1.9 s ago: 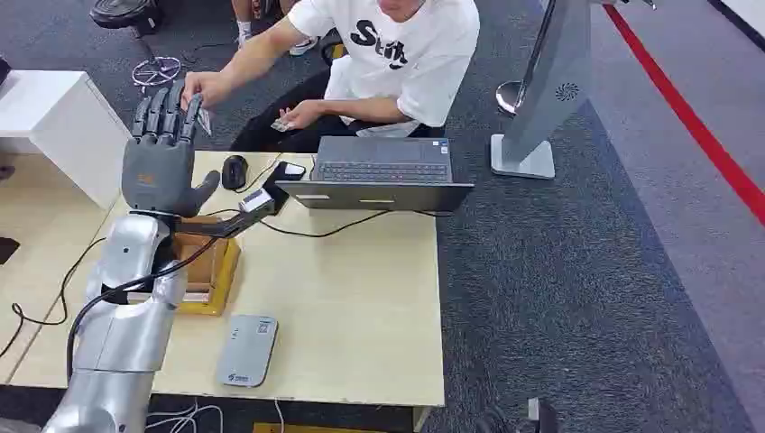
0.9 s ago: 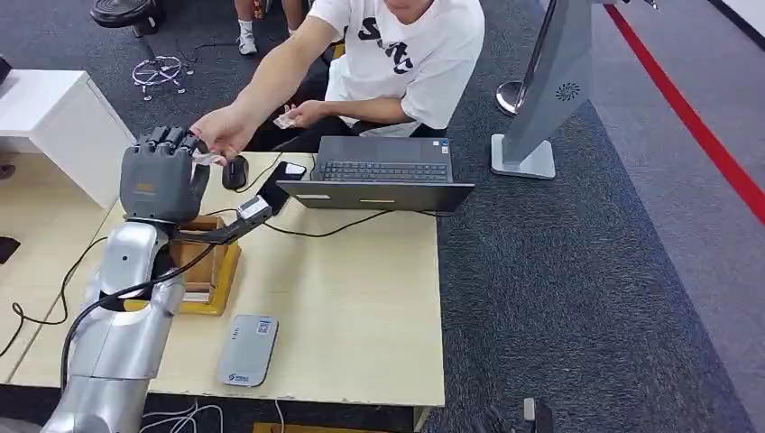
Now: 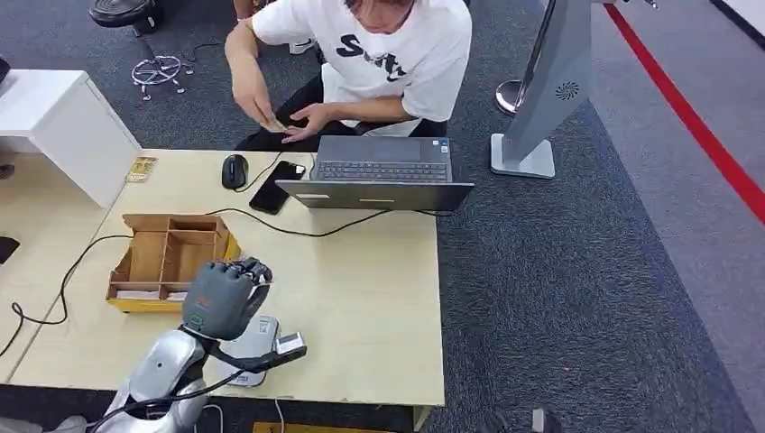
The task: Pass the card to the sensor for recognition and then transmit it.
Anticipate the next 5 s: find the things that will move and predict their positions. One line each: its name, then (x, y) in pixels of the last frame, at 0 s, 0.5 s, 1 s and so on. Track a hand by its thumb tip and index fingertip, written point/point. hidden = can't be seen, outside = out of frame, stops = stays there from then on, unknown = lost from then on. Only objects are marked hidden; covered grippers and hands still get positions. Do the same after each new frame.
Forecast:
white ID card: (253, 286) (263, 306) (260, 280) (257, 253) (242, 227) (218, 199) (195, 173) (194, 171) (201, 179) stops
white card: (290, 130) (186, 294) hidden hidden hidden hidden (188, 297) hidden hidden hidden hidden
gold patterned card: (142, 170) (142, 170) (142, 170) (142, 170) (142, 170) (142, 170) (142, 170) (142, 170) (136, 168) (124, 215) (134, 293)
left robot hand: (264, 287)/(265, 273) (270, 313)/(273, 298) (265, 287)/(266, 272) (259, 261)/(260, 246) (242, 240)/(240, 221) (217, 222)/(213, 196) (204, 232)/(203, 184) (215, 278)/(226, 214) (218, 305)/(236, 244) (208, 312)/(223, 250) (201, 316)/(212, 252)
human hand (person's right) on the left: (277, 122)/(281, 132) (182, 285)/(169, 289) (196, 246)/(176, 267) (211, 207)/(182, 244) (209, 187)/(180, 219) (198, 180)/(172, 194) (189, 164)/(174, 167) (170, 157)/(161, 159) (144, 161)/(127, 159) (124, 209)/(101, 209) (111, 272)/(92, 280)
human hand (person's left) on the right: (292, 116)/(283, 141) (294, 120)/(285, 133) (295, 119)/(287, 131) (296, 118)/(289, 130) (297, 117)/(291, 129) (298, 116)/(291, 128) (299, 115)/(292, 127) (298, 115)/(292, 126) (298, 115)/(292, 126) (300, 117)/(293, 129) (302, 121)/(295, 134)

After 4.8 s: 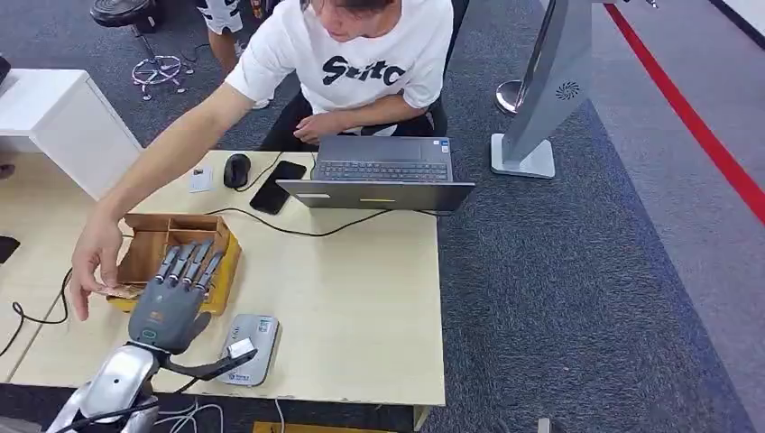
white card: hidden hidden (188, 297) (188, 297) (190, 293) (195, 288) stops
gold patterned card: (121, 291) (154, 297) (181, 300) (183, 293) (183, 263) (180, 217) (178, 179) (178, 181) (176, 185) (215, 161) (299, 106)
left robot hand: (207, 316)/(220, 254) (193, 315)/(201, 250) (182, 312)/(185, 251) (184, 299)/(184, 271) (184, 267)/(183, 252) (181, 221)/(180, 207) (179, 184)/(178, 171) (180, 186)/(179, 172) (181, 190)/(179, 174) (184, 201)/(174, 162) (181, 226)/(136, 152)
human hand (person's right) on the left: (112, 285)/(94, 289) (109, 253)/(89, 266) (130, 208)/(110, 227) (246, 113)/(236, 125) (319, 89)/(313, 100) (361, 113)/(355, 128) (394, 132)/(388, 151) (333, 141)/(304, 147) (239, 164)/(183, 156) (249, 154)/(217, 156) (301, 89)/(295, 95)
human hand (person's left) on the right: (302, 121)/(295, 134) (302, 120)/(295, 133) (302, 119)/(295, 132) (301, 114)/(293, 126) (301, 110)/(293, 120) (302, 107)/(296, 115) (307, 105)/(302, 112) (320, 109)/(314, 116) (322, 114)/(315, 122) (322, 115)/(314, 126) (323, 106)/(316, 119)

